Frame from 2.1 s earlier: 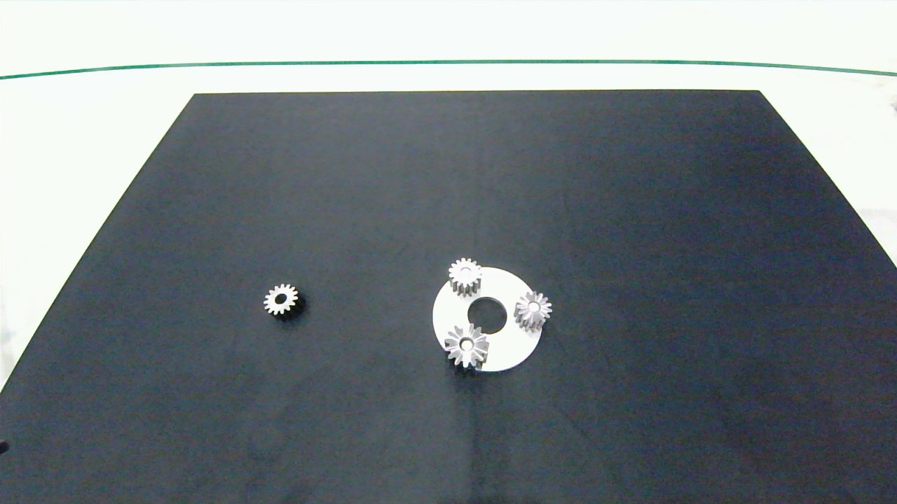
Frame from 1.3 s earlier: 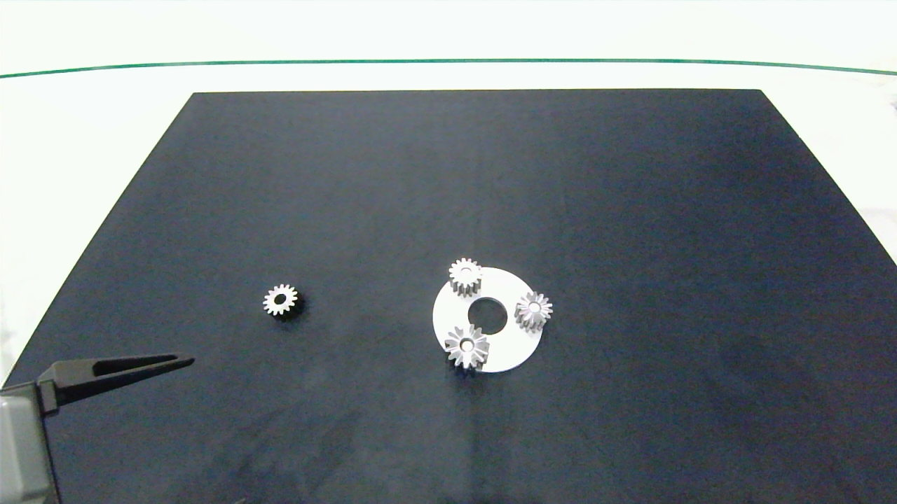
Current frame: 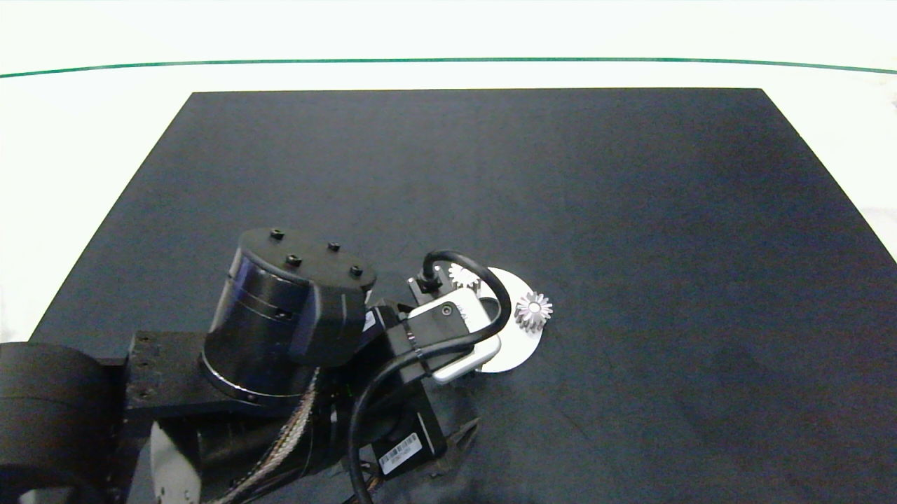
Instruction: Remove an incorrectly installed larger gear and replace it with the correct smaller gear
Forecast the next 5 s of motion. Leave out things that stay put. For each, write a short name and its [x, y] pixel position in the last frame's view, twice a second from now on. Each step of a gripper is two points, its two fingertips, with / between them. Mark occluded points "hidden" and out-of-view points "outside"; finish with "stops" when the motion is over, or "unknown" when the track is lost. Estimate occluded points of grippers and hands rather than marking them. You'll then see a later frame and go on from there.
large silver gear: hidden hidden hidden [467, 347] [467, 347] [468, 348] [473, 353] [476, 358] [476, 358] [477, 357] [483, 363]
robot's left gripper: [423, 320]/[468, 419] [463, 320]/[509, 409] [472, 316]/[515, 399] [459, 314]/[501, 390] [462, 321]/[497, 386] [468, 324]/[498, 376] [472, 331]/[495, 371] [472, 343]/[488, 371] [478, 342]/[488, 361] [475, 340]/[486, 360] [484, 342]/[496, 363]

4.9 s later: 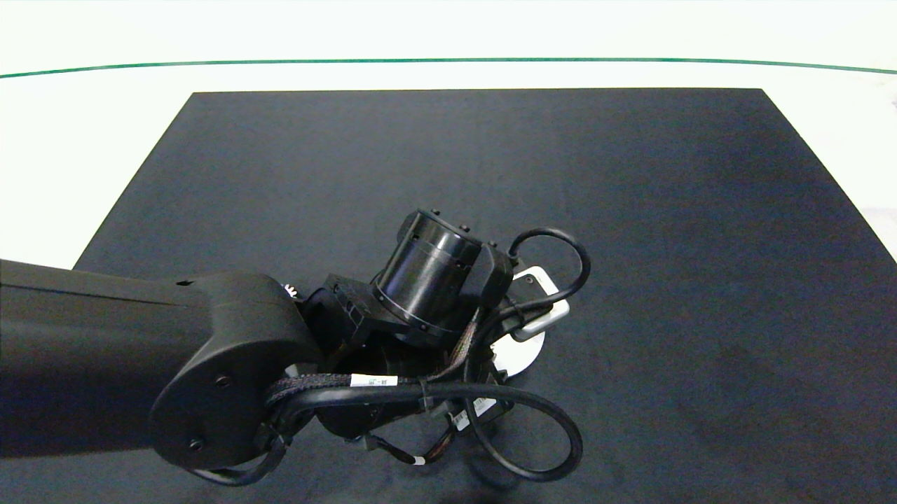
robot's left gripper: [483, 341]/[495, 363] [484, 340]/[496, 362] [463, 315]/[507, 398] [459, 317]/[504, 399] [465, 317]/[510, 395] [464, 325]/[506, 403] [464, 330]/[500, 396] [464, 336]/[493, 389] [466, 341]/[488, 382] [470, 347]/[486, 375] [474, 353]/[483, 370]

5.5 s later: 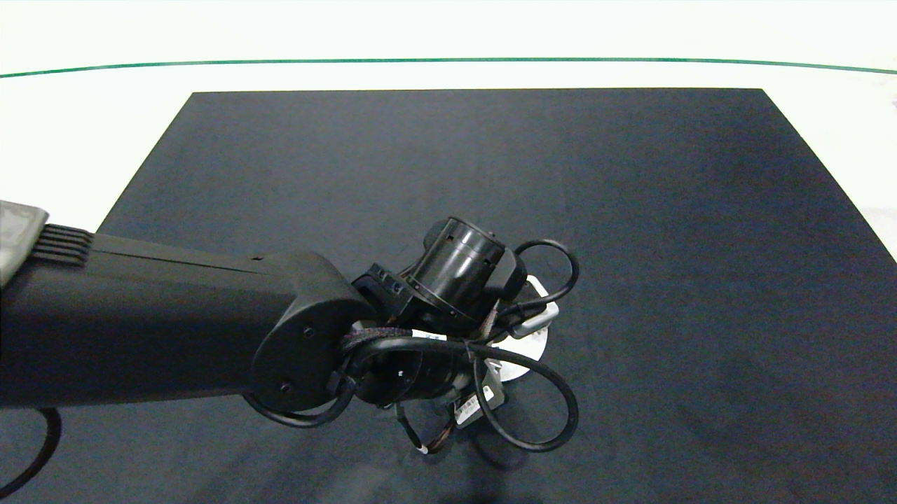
large silver gear: [479, 357] [483, 353] [478, 345] [431, 335] [367, 331] [331, 346] [319, 373] [320, 384] stops
robot's left gripper: [475, 354]/[482, 367] [481, 346]/[488, 359] [476, 341]/[484, 354] [433, 328]/[442, 341] [361, 322]/[370, 333] [327, 348]/[336, 359] [316, 373]/[325, 384] [317, 385]/[326, 396] [298, 360]/[349, 424] [300, 343]/[353, 407] [288, 305]/[346, 359]

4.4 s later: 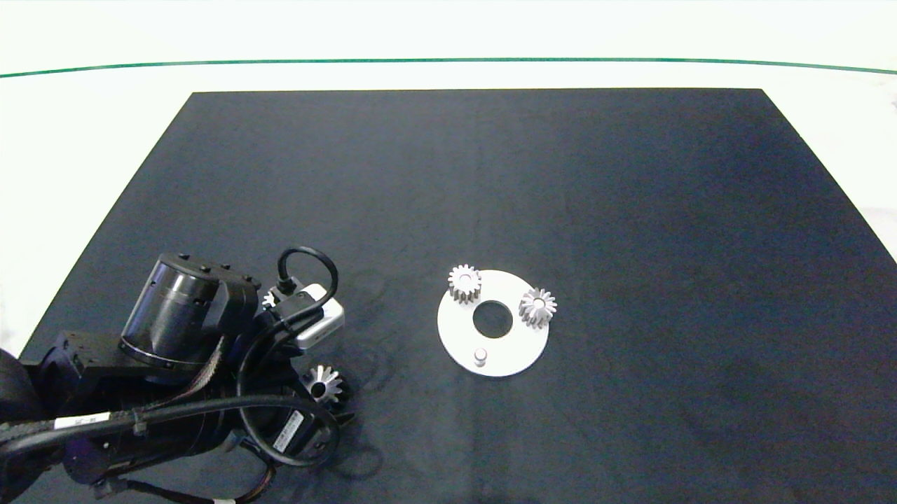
robot's left gripper: [299, 352]/[351, 415] [295, 316]/[351, 374] [255, 279]/[318, 323] [239, 265]/[303, 301] [242, 277]/[304, 311] [246, 286]/[306, 321] [252, 290]/[305, 320] [259, 294]/[302, 320] [264, 298]/[298, 318] [270, 303]/[295, 318] [276, 302]/[292, 311]

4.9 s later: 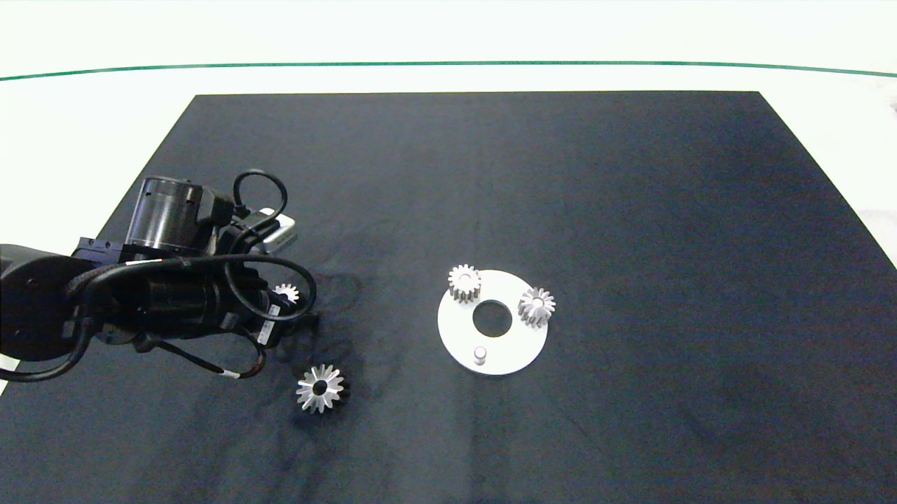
robot's left gripper: [275, 301]/[292, 311] [273, 310]/[287, 319] [275, 307]/[290, 316] [283, 301]/[298, 310] [285, 299]/[300, 308] [285, 300]/[300, 308] [263, 290]/[324, 323] [268, 292]/[322, 321] [273, 294]/[318, 318] [278, 297]/[313, 317] [282, 302]/[309, 316]

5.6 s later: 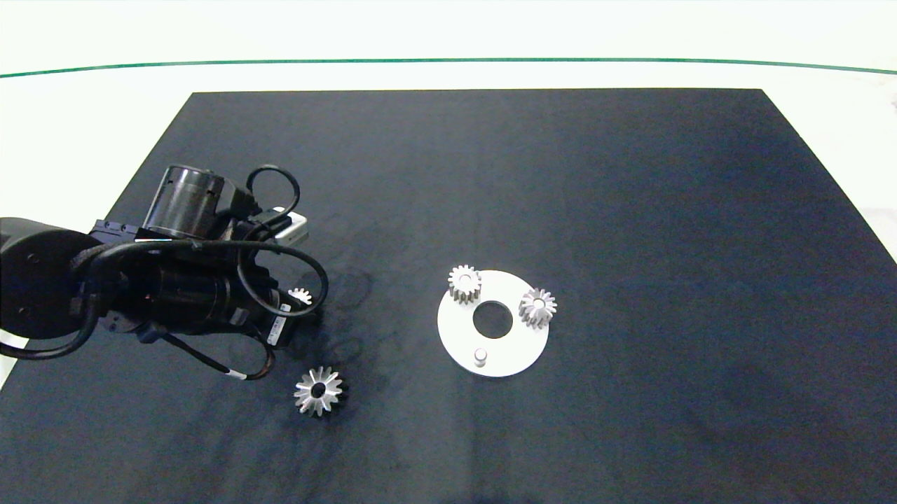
small silver gear: [297, 302] [298, 304] [304, 308] [312, 313] hidden hidden hidden hidden hidden hidden hidden
robot's left gripper: [287, 306]/[303, 314] [292, 309]/[300, 313] [294, 308]/[302, 313] [300, 317]/[309, 323] [338, 335]/[349, 343] [402, 363]/[413, 373] [466, 375]/[476, 385] [457, 356]/[466, 366] [459, 348]/[468, 357] [466, 354]/[475, 363] [472, 353]/[481, 363]

